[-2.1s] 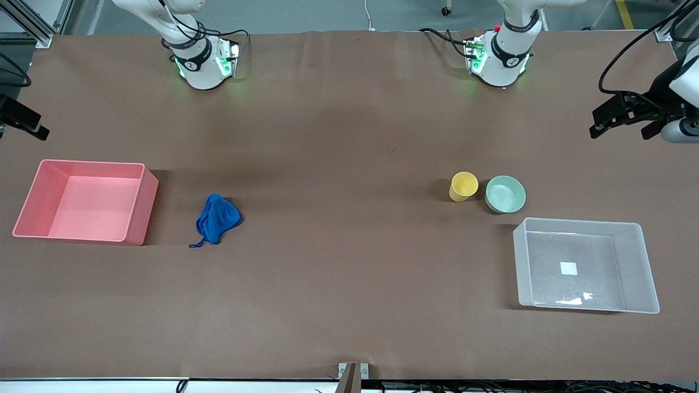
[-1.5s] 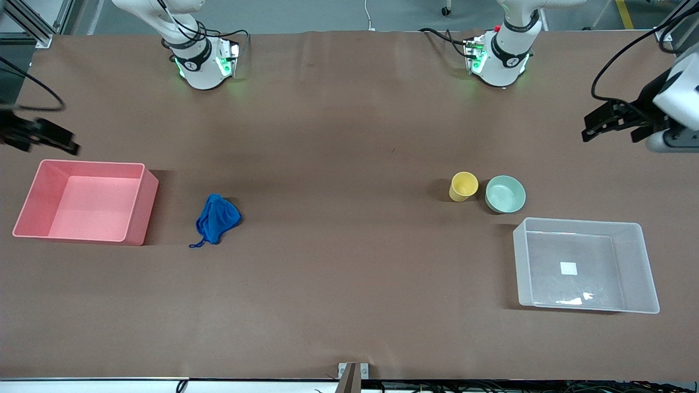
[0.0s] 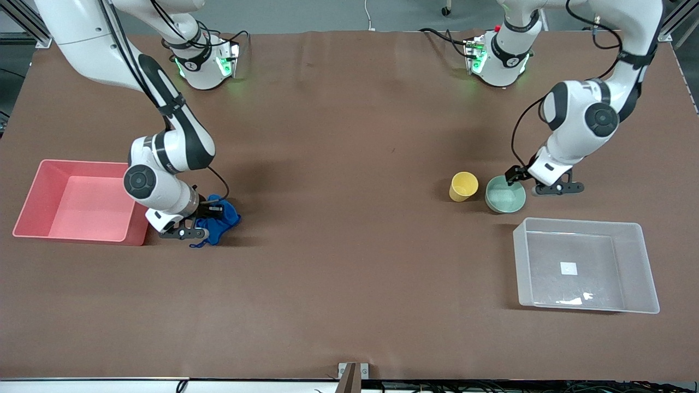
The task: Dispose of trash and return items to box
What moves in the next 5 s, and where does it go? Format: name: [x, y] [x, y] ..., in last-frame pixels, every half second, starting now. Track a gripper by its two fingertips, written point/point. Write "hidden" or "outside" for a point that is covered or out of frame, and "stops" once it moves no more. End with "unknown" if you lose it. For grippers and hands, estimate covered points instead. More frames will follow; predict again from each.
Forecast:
blue cloth: [217, 219] [159, 202] [93, 200] [95, 202] [112, 204] stops
green bowl: [505, 194] [505, 194] [506, 193] [526, 180] [568, 196] [580, 236] [583, 256] [582, 267] [582, 272] stops
robot's left gripper: [509, 184]/[534, 183] [509, 189]/[531, 188] [518, 194]/[521, 194] [536, 183]/[537, 183] [592, 198]/[593, 198] [596, 240]/[598, 240] [600, 258]/[601, 258] [593, 272]/[594, 272] [600, 275]/[616, 274] [623, 257]/[662, 258] [621, 178]/[666, 183]
robot's right gripper: [208, 218]/[221, 218] [160, 201]/[162, 201] [73, 193]/[75, 193] [83, 198]/[85, 198] [94, 199]/[110, 198] [56, 185]/[91, 190] [14, 136]/[56, 144] [5, 136]/[48, 144] [2, 133]/[46, 142] stops

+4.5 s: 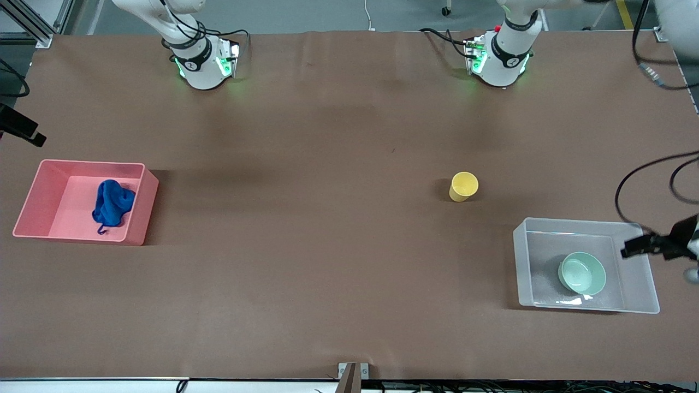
yellow cup: [463, 187] [463, 187] [463, 187] [463, 187] [463, 187] [461, 182] [474, 196] [524, 201] [594, 227] [611, 239] [603, 258]
robot's left gripper: [624, 253]/[663, 255] [620, 173]/[664, 178] [560, 141]/[601, 145] [489, 167]/[521, 172] [470, 182]/[497, 187] [468, 182]/[478, 185] [482, 199]/[483, 199] [537, 203]/[538, 203] [606, 228]/[608, 228] [623, 242]/[624, 242] [614, 261]/[615, 261]

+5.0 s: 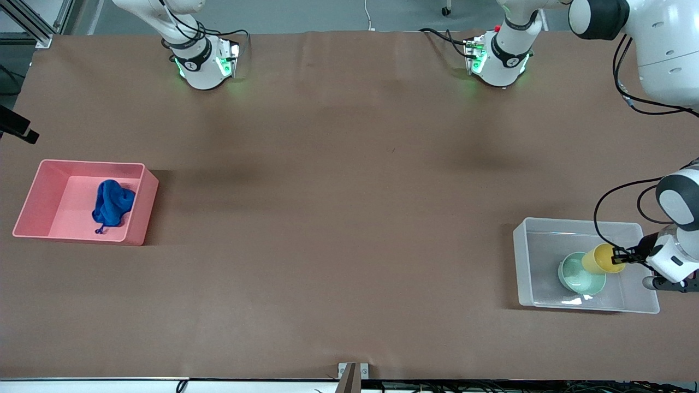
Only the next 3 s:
yellow cup: [603, 260] [596, 263] [589, 265] stops
robot's left gripper: [614, 262]/[615, 262] [606, 263]/[609, 263] [614, 272]/[637, 273] [645, 233]/[689, 237] [611, 134]/[660, 136] [615, 125]/[667, 128] [605, 124]/[656, 128]

